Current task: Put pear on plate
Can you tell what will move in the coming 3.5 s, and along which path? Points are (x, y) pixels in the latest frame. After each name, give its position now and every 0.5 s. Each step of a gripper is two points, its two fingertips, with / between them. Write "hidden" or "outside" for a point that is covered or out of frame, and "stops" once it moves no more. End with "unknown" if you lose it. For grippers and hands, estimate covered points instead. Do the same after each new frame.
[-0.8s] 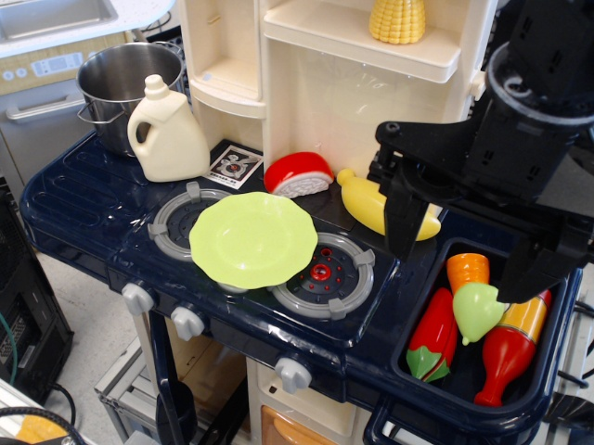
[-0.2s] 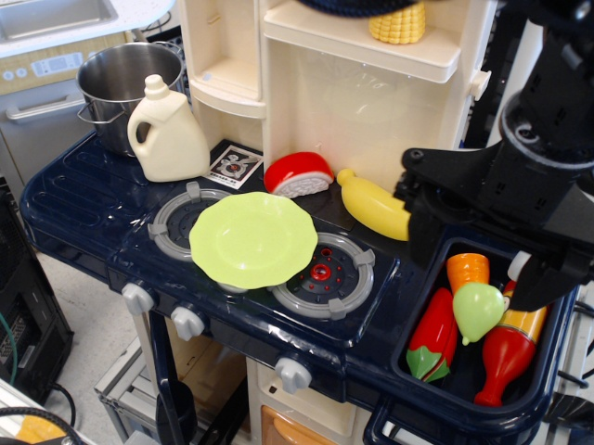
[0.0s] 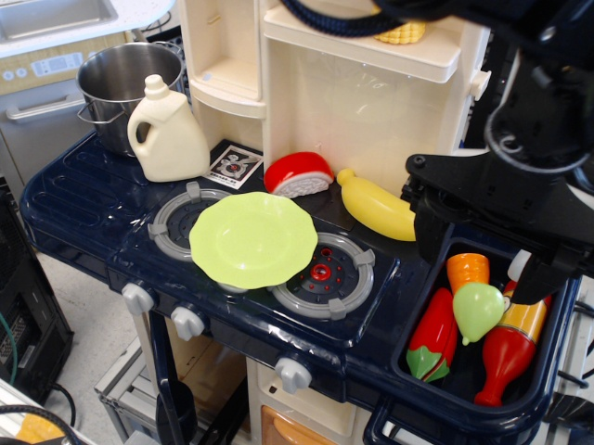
light green toy pear: (477, 311) (477, 310) (476, 310) (473, 305) (472, 296) (402, 249) (304, 209) (251, 214)
red toy ketchup bottle: (513, 341) (513, 341) (513, 341) (515, 340) (513, 338) (504, 335) (499, 333) (499, 333)
black robot gripper: (429, 259)/(520, 301) (430, 276)/(508, 313) (430, 297)/(503, 333) (434, 300)/(499, 331) (439, 288)/(500, 318) (374, 244)/(429, 273) (283, 207)/(327, 235) (234, 210)/(270, 240)

